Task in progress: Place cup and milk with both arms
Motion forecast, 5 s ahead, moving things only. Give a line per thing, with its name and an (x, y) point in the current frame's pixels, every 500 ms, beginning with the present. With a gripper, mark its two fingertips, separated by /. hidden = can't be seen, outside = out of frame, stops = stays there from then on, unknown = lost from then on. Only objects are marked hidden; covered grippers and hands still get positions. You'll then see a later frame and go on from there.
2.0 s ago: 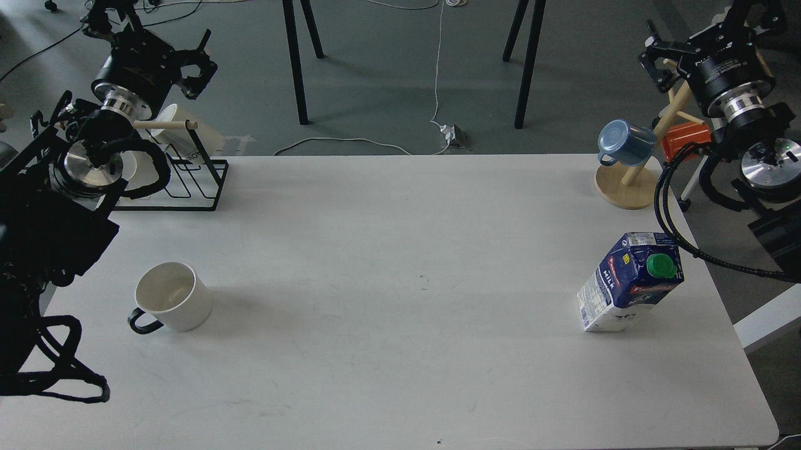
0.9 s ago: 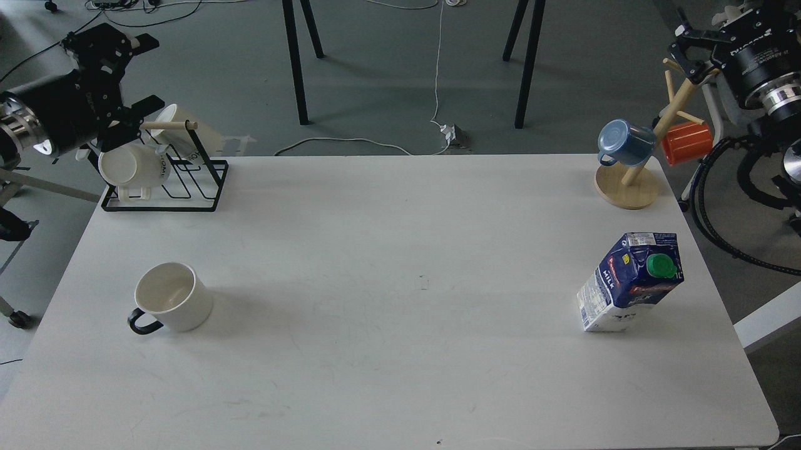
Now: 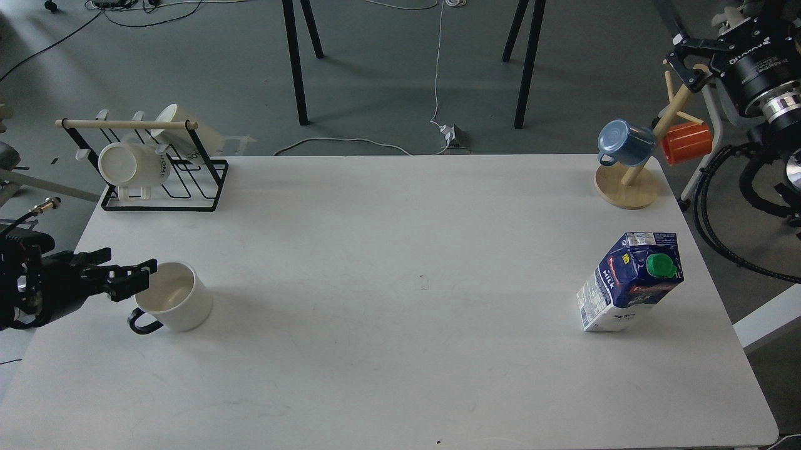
white mug with black handle: (173, 297) (173, 297) (182, 295) (278, 240) (392, 267) (407, 287) (407, 296) stops
robot's left gripper: (145, 271)/(102, 263) (145, 287)/(131, 284) (153, 284)/(152, 284) (258, 223)/(258, 223) (383, 245)/(382, 244) (399, 269)/(397, 266) (406, 279)/(388, 259) (414, 121)/(381, 130) outside/(252, 4) outside outside
robot's right gripper: outside/(674, 25) outside/(674, 25) outside/(675, 25) outside outside outside outside outside outside/(756, 53) outside/(775, 193) (756, 285)/(696, 308)

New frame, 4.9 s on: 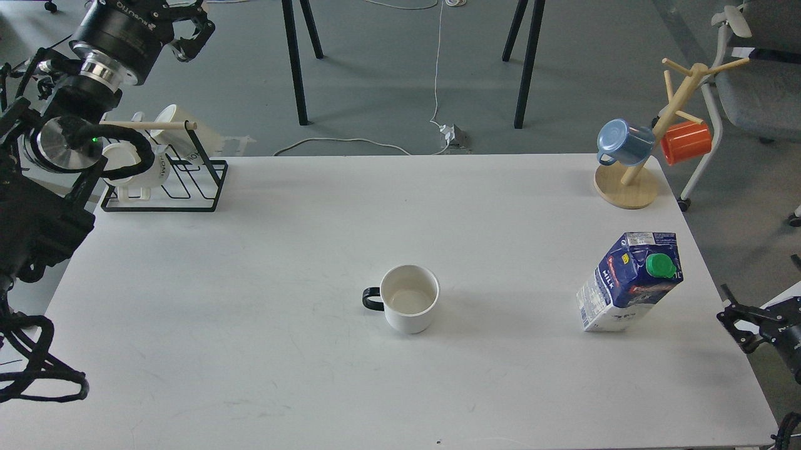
blue and white milk carton: (630, 283) (630, 283) (630, 283) (630, 283) (630, 283) (628, 279) (634, 273) (632, 268) (575, 257) (504, 254) (482, 269)
robot's left gripper: outside outside outside/(200, 5) outside/(193, 5) outside/(196, 6) outside/(197, 11) outside/(197, 12) outside/(195, 16) outside/(194, 19) outside/(203, 29) outside/(204, 32)
robot's right gripper: (785, 270)/(721, 294) (683, 321)/(629, 343) (661, 327)/(606, 350) (681, 316)/(623, 335) (678, 293)/(619, 312) (650, 281)/(600, 294) (666, 271)/(624, 279) (656, 270)/(630, 275) (608, 257)/(583, 264) (531, 254)/(506, 264) (499, 271)/(474, 282)

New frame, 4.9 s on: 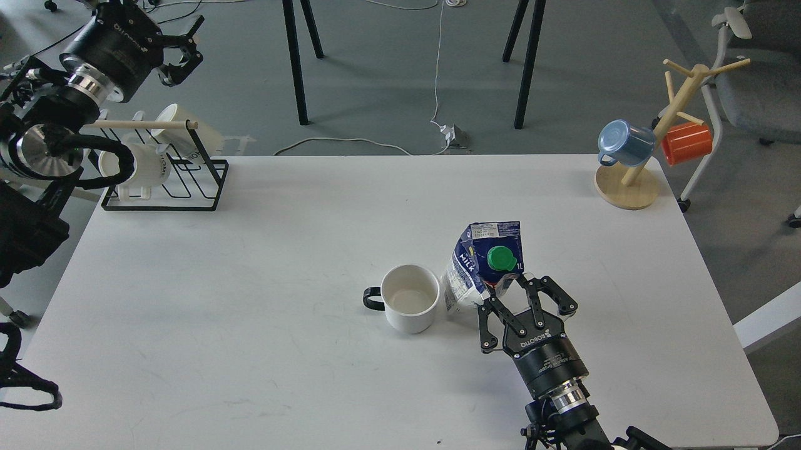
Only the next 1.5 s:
robot's right gripper: (504, 268)/(479, 279) (513, 275)/(463, 298) (525, 282)/(473, 306) (617, 281)/(563, 313)

